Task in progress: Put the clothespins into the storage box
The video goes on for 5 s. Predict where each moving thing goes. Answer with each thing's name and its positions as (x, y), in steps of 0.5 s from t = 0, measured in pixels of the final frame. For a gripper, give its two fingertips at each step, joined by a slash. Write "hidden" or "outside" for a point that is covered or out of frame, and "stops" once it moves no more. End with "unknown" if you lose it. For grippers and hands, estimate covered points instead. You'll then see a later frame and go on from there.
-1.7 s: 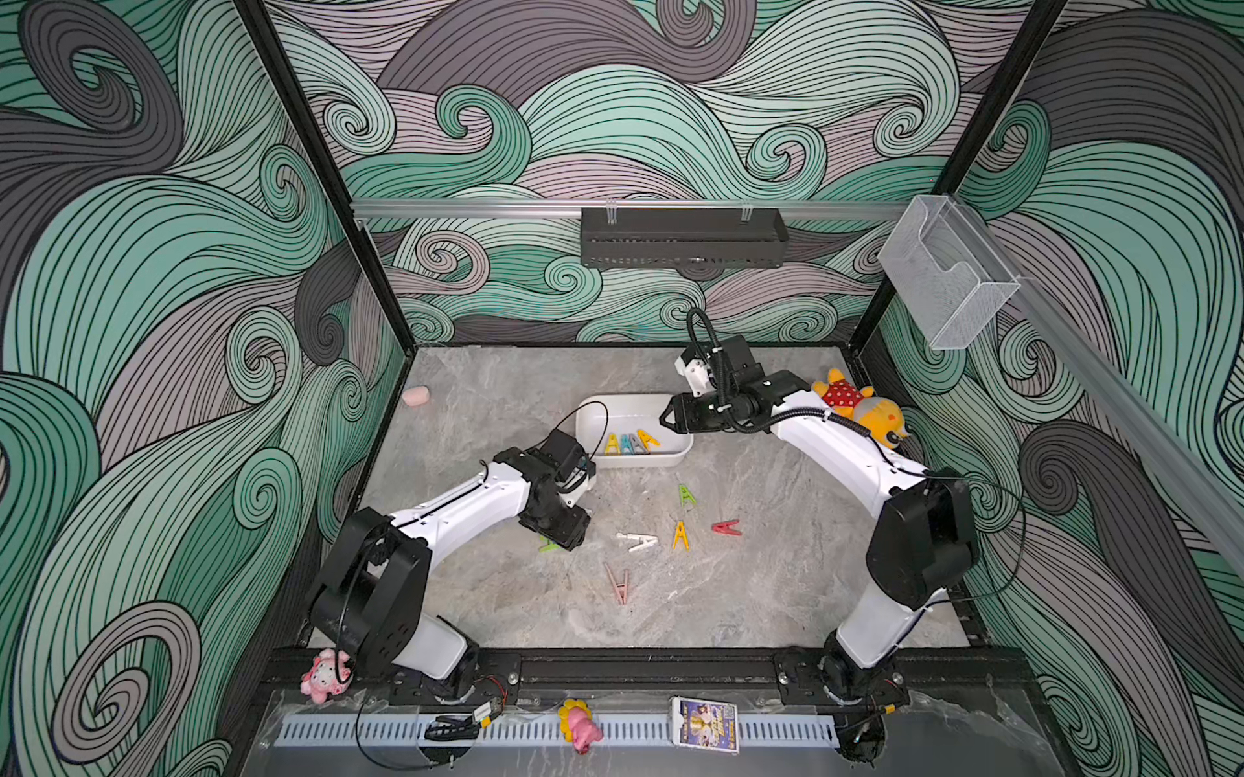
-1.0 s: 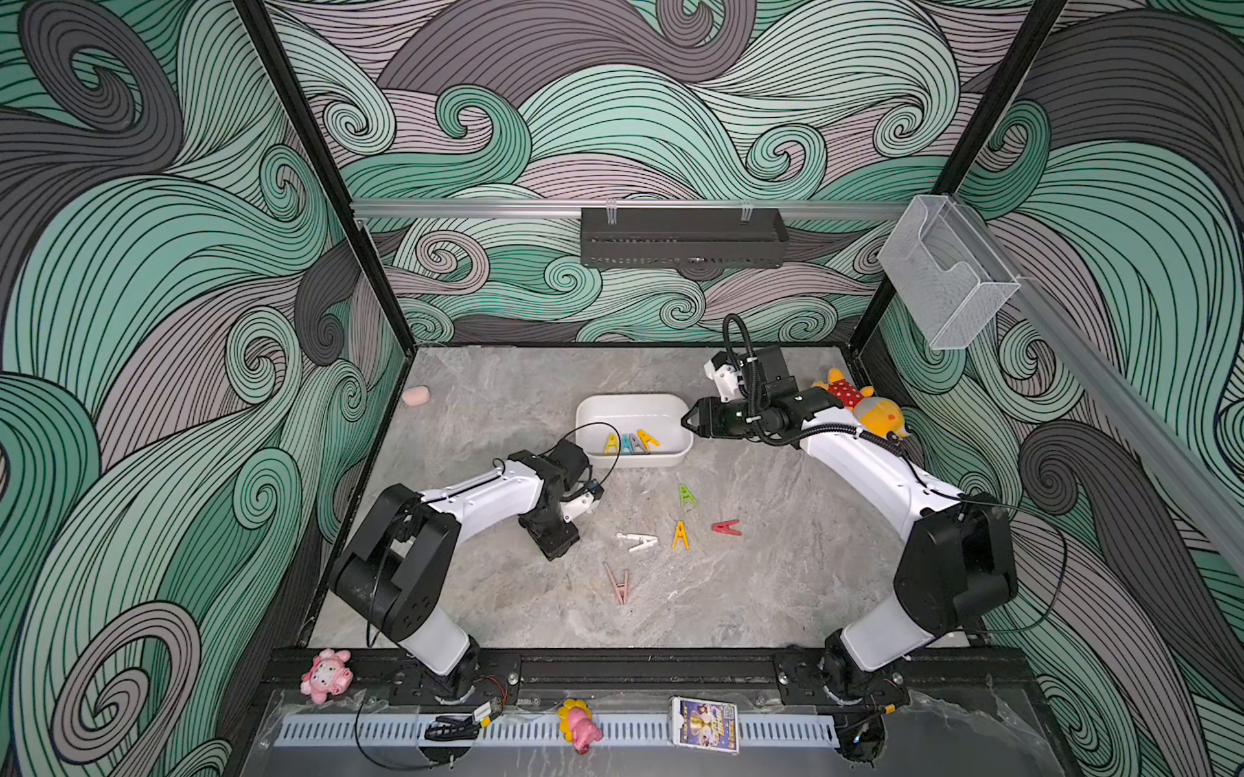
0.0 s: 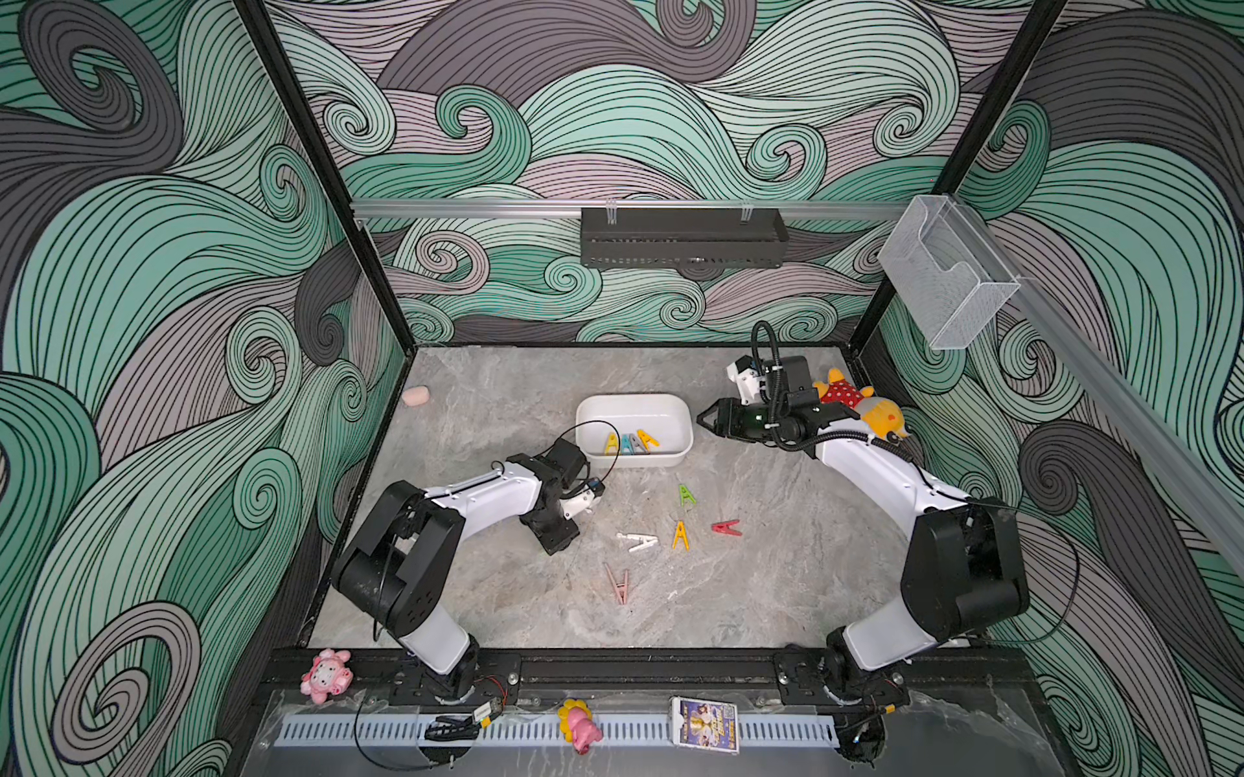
green clothespin: hidden hidden hidden hidden (550, 554) (550, 550) hidden hidden (595, 427) stops
robot's left gripper: (549, 527)/(563, 548) (544, 531)/(559, 551) (542, 534)/(558, 556) (545, 538)/(557, 554) (550, 544)/(556, 552) (551, 533)/(558, 539) (579, 483)/(587, 488) (604, 406)/(613, 409) (607, 411)/(618, 415) (590, 400)/(614, 406) (555, 413)/(588, 415)
robot's right gripper: (698, 419)/(714, 423) (702, 418)/(717, 422) (705, 417)/(720, 422) (709, 418)/(724, 422) (710, 416)/(724, 421) (711, 416)/(725, 421) (713, 421)/(729, 426) (724, 454)/(741, 459) (718, 492)/(738, 493) (705, 521)/(729, 515) (702, 528)/(728, 517)

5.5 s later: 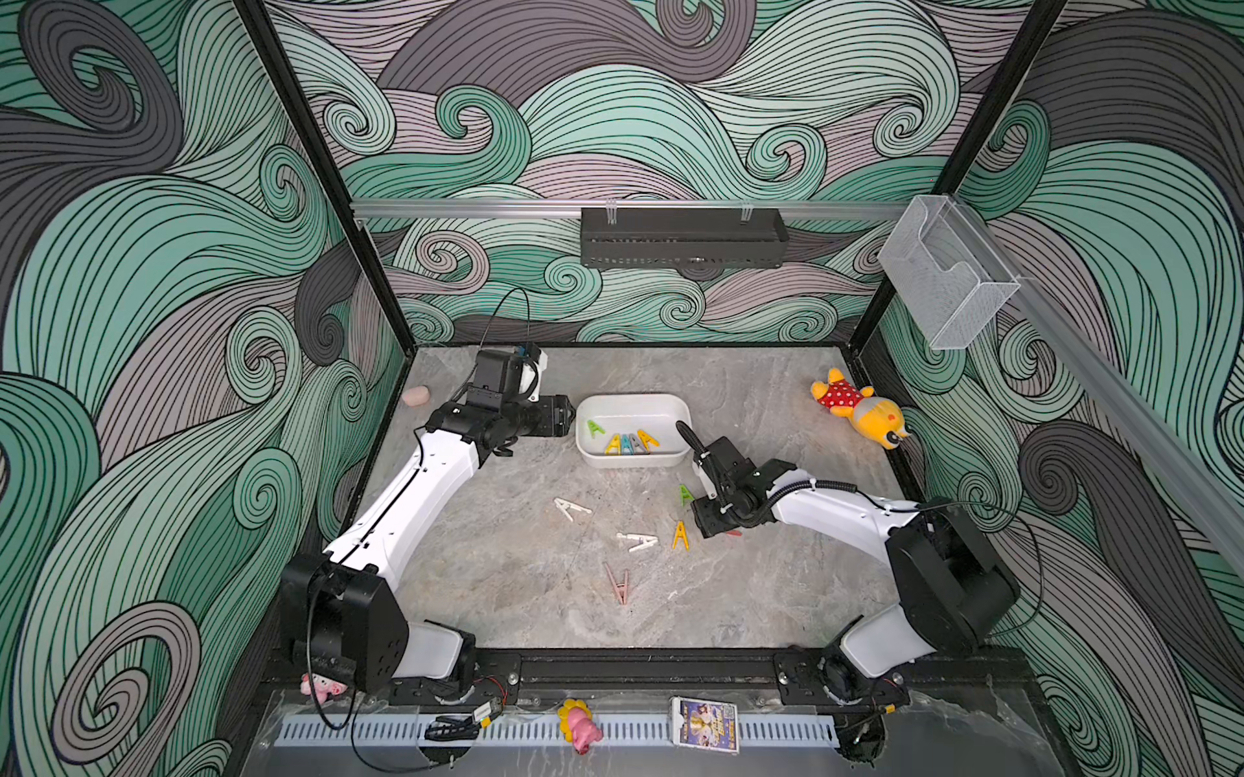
robot's left gripper: (541, 412)/(575, 412) (546, 415)/(578, 416) (545, 415)/(578, 417) (543, 414)/(576, 416) (540, 414)/(574, 416) (537, 412)/(571, 414) (536, 416)/(570, 418) (525, 418)/(560, 420) (505, 433)/(549, 432) (501, 442)/(545, 440) (496, 442)/(546, 438)
robot's right gripper: (698, 523)/(724, 514) (703, 530)/(729, 525) (705, 537)/(729, 534) (709, 534)/(722, 532) (711, 543)/(728, 539) (714, 542)/(723, 540) (714, 512)/(722, 510) (651, 414)/(659, 412) (636, 429)/(643, 426) stops

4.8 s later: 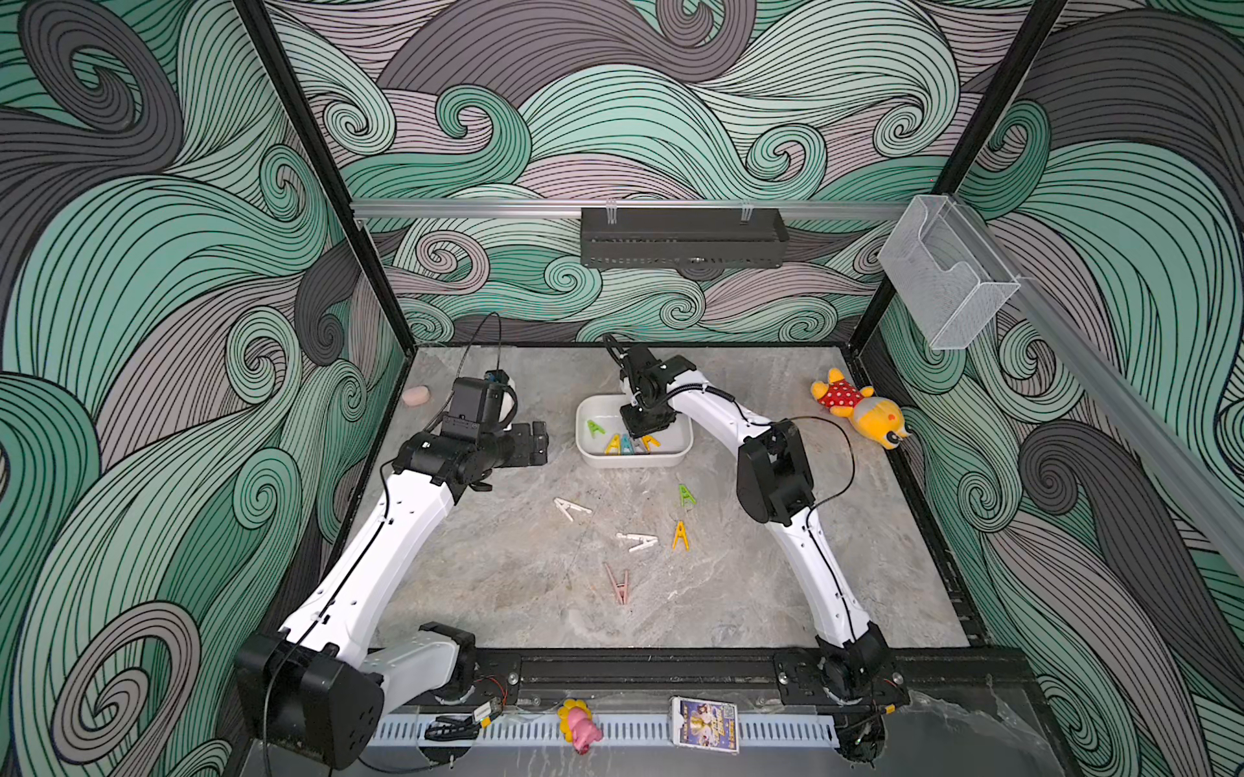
robot's left gripper: (498, 441)/(546, 439) (493, 450)/(543, 442) (502, 475)/(547, 459) (528, 514)/(564, 490) (542, 502)/(577, 478) (550, 514)/(580, 493) (553, 517)/(580, 497) (557, 517)/(581, 500) (560, 523)/(581, 508) (560, 522)/(575, 511) (553, 513)/(568, 505)
robot's right gripper: (632, 433)/(646, 428) (629, 397)/(649, 390) (650, 436)/(672, 425) (680, 474)/(705, 461) (684, 486)/(710, 473) (687, 489)/(713, 476) stops

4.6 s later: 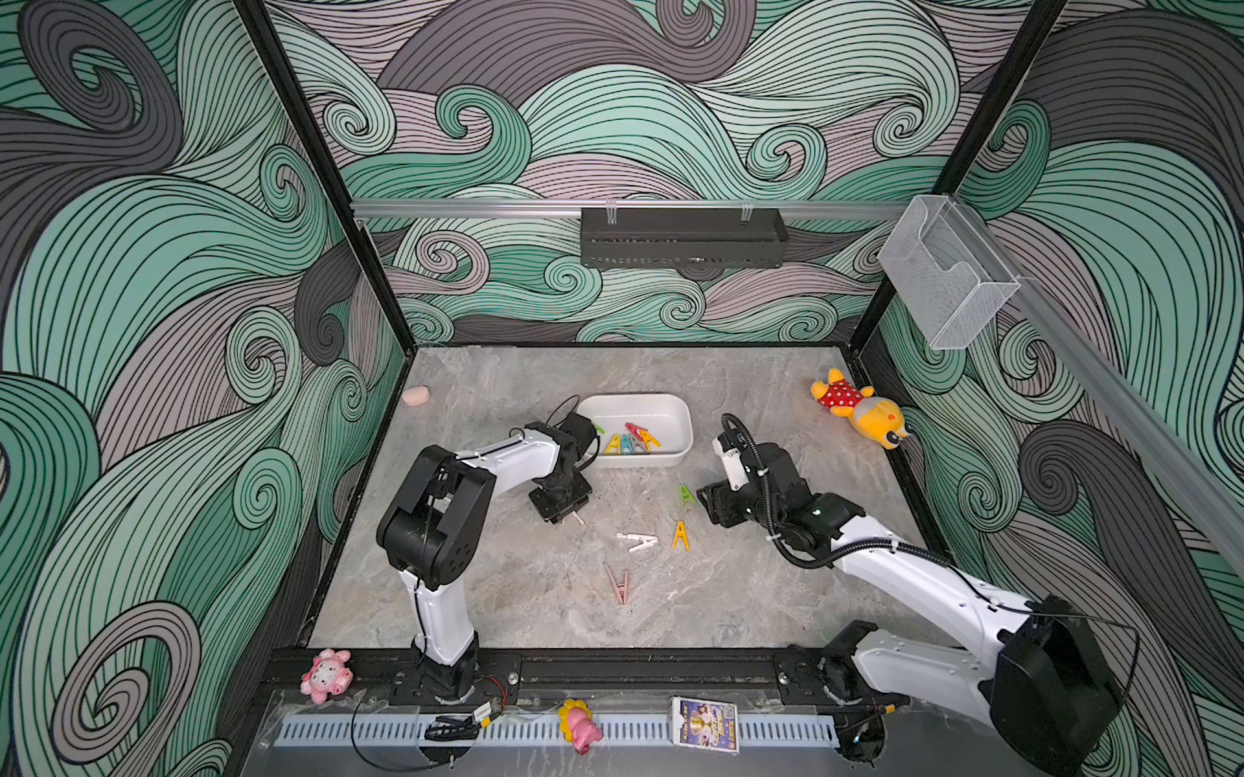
white clothespin: (573, 513) (574, 501) (575, 490) (575, 486) (575, 486) (575, 486) (571, 487) (564, 493) (559, 498) (557, 493) (573, 458)
robot's left gripper: (560, 521)/(574, 512) (556, 502)/(572, 494) (590, 437)/(607, 430) (570, 458)/(603, 460) (563, 470)/(597, 481) (567, 476)/(593, 484) (570, 481)/(586, 485) (562, 494)/(572, 496) (558, 496)/(569, 498) (551, 494)/(563, 496) (579, 440)/(591, 440)

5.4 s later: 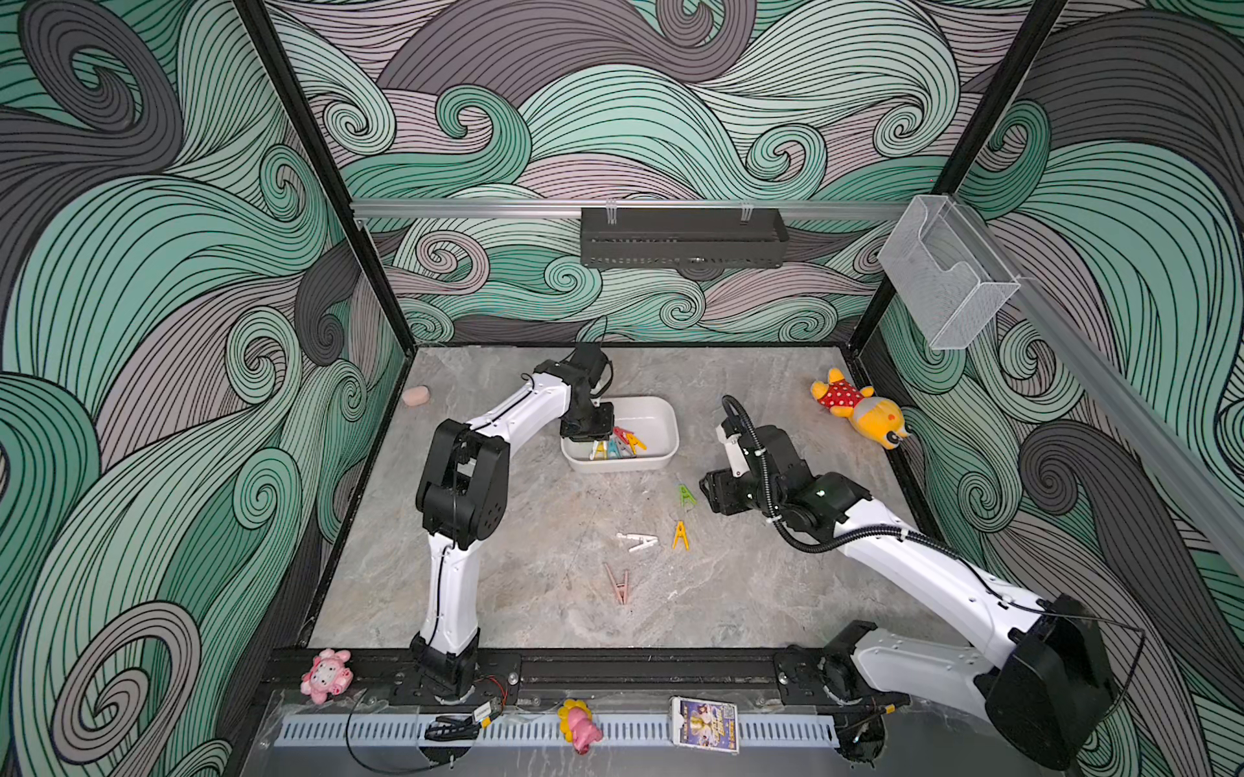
robot's left gripper: (597, 439)/(608, 438) (589, 429)/(609, 428) (574, 427)/(598, 425) (561, 454)/(586, 450) (560, 449)/(585, 445) (556, 450)/(581, 445) (554, 450)/(580, 445) (554, 449)/(579, 444) (548, 449)/(574, 443) (531, 456)/(558, 450) (522, 457)/(550, 449)
robot's right gripper: (701, 485)/(730, 478) (705, 487)/(734, 481) (704, 515)/(734, 513) (694, 533)/(724, 534) (666, 528)/(692, 527) (670, 540)/(694, 538) (671, 541)/(687, 540) (676, 542)/(684, 541) (668, 493)/(677, 491) (642, 438)/(650, 436) (641, 443)/(649, 440)

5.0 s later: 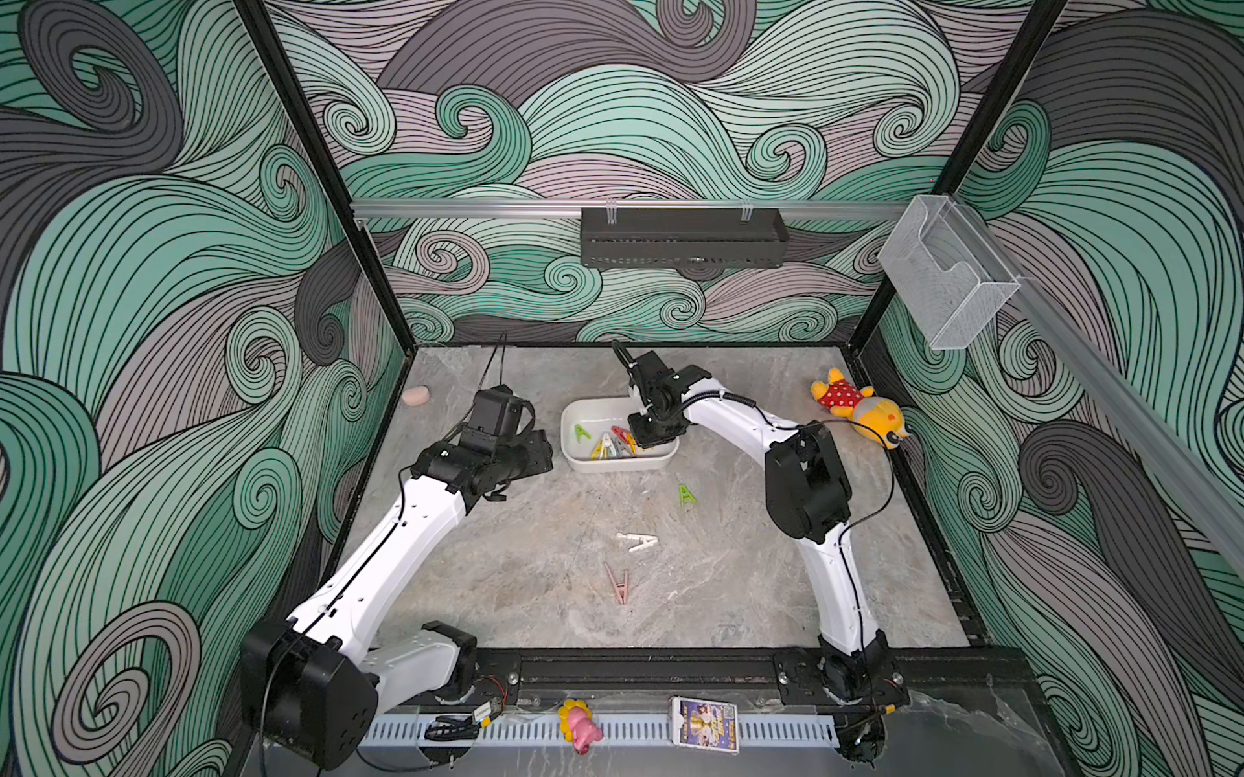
robot's left gripper: (522, 457)/(550, 449) (518, 456)/(548, 448) (523, 474)/(558, 465) (540, 508)/(575, 498) (571, 578)/(613, 574) (601, 593)/(639, 592) (604, 596)/(638, 596) (604, 595)/(629, 596) (612, 596)/(624, 596) (607, 581)/(615, 581) (613, 458)/(622, 457)
robot's right gripper: (641, 443)/(649, 440) (637, 447)/(651, 443) (630, 425)/(647, 419) (652, 459)/(673, 450) (678, 489)/(702, 481) (691, 490)/(715, 483) (697, 484)/(723, 478) stops

